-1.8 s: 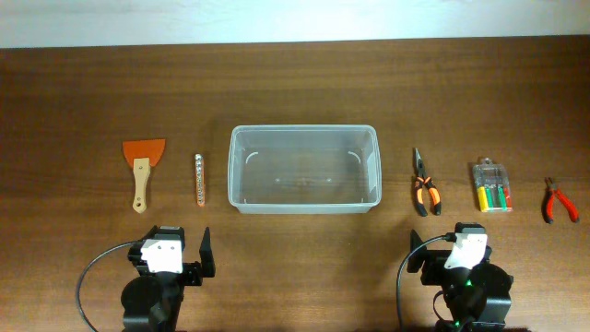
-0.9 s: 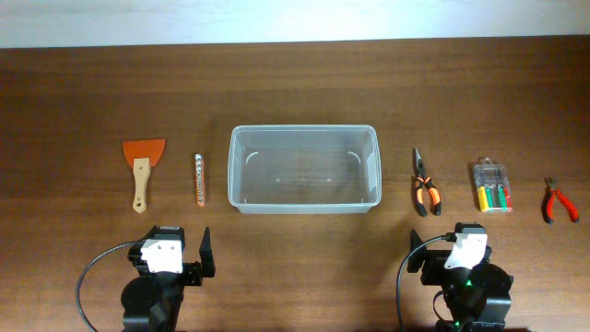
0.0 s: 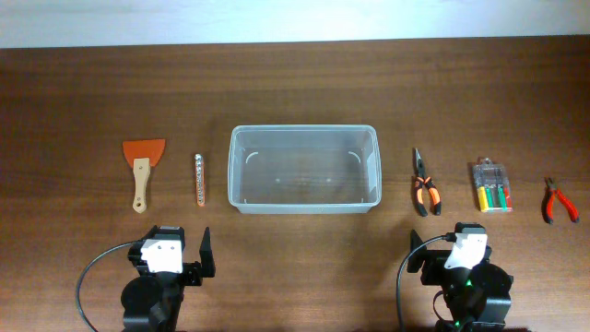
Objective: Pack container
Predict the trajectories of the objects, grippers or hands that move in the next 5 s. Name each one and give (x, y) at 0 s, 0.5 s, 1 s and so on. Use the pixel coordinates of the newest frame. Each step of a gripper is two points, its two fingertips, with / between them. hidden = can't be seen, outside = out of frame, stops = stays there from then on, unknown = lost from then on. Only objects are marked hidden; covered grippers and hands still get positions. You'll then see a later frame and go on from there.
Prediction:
robot's right gripper: (414, 232)/(459, 233) (414, 232)/(459, 233) (414, 232)/(459, 233) (427, 207)/(476, 209) (482, 185)/(538, 199) (524, 152)/(586, 161) (576, 154)/outside (569, 162)/outside (563, 171)/outside (550, 178)/outside (536, 190)/(579, 192)

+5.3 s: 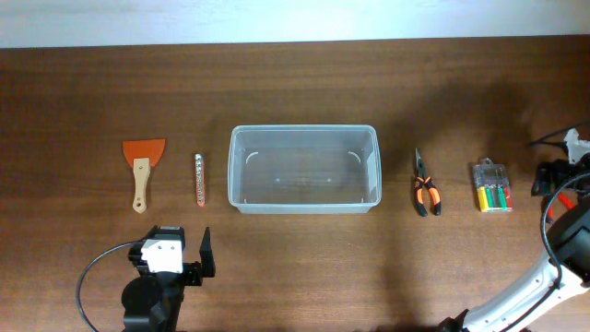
robot's right gripper: (534, 194)/(578, 201) (530, 193)/(573, 206) (533, 194)/(576, 207) (523, 203)/(565, 219) (527, 197)/(569, 212) (524, 194)/(566, 209) (524, 192)/(566, 207) (527, 194)/(561, 205) (537, 196)/(551, 201) (540, 197)/(548, 200) (542, 198)/(546, 199)

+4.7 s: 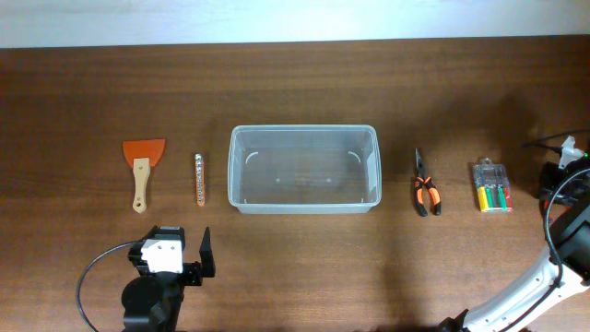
small red-handled cutters: (556, 199) (555, 199) (556, 199) (560, 179) (530, 123) (458, 105) (375, 124) (302, 159) (277, 182) stops
robot's right gripper: (540, 197)/(548, 200) (543, 198)/(545, 199) (543, 199)/(544, 200) (556, 182)/(556, 183) (519, 111)/(520, 111) (400, 97)/(401, 96) (318, 130)/(318, 130) (312, 148)/(315, 145) (314, 162)/(316, 159) (344, 118)/(381, 99) (440, 94)/(488, 96)

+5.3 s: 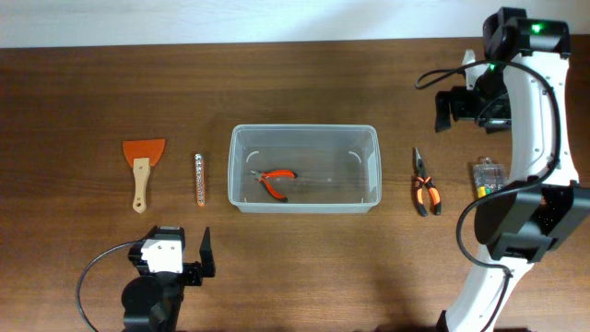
robot's right gripper: (438, 129)/(484, 130) (496, 142)/(544, 146) (504, 158)/(551, 168) (533, 166)/(588, 175) (517, 184)/(566, 183) (483, 183)/(526, 177) (475, 193)/(515, 190) (477, 191)/(518, 189) (475, 194)/(515, 193) (473, 195)/(513, 193) (472, 198)/(511, 196)

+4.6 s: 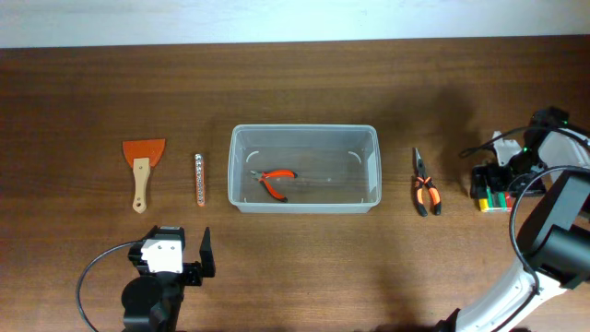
clear case of coloured screwdrivers: (492, 186) (492, 186) (494, 184) (496, 182) (498, 174) (488, 153) (441, 113) (356, 133) (317, 148) (312, 154) (309, 159)
robot's right gripper: (472, 197)/(511, 195) (472, 198)/(511, 196) (477, 198)/(506, 196) (482, 194)/(506, 193) (484, 193)/(507, 192) (482, 158)/(506, 155) (425, 128)/(447, 116) (348, 150)/(364, 132) (317, 162)/(330, 142) (312, 170)/(324, 151) (307, 176)/(320, 158)

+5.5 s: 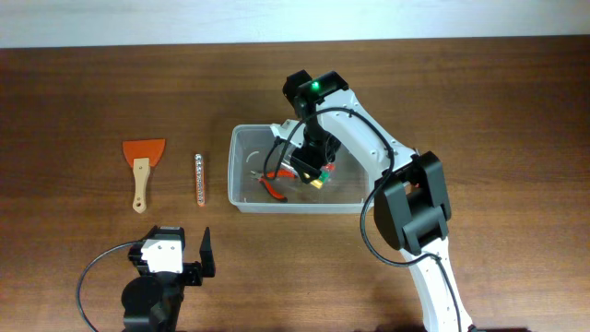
clear case of coloured screwdrivers: (307, 163) (307, 167) (314, 169) (316, 173) stops
robot's right gripper: (306, 180)/(317, 163) (307, 184)/(320, 166) (309, 185)/(328, 161) (309, 189)/(330, 163) (313, 137)/(341, 105) (430, 85)/(485, 70) (433, 145)/(482, 137) (432, 161)/(473, 153) (430, 179)/(471, 171) (431, 182)/(469, 170) (437, 181)/(476, 172)

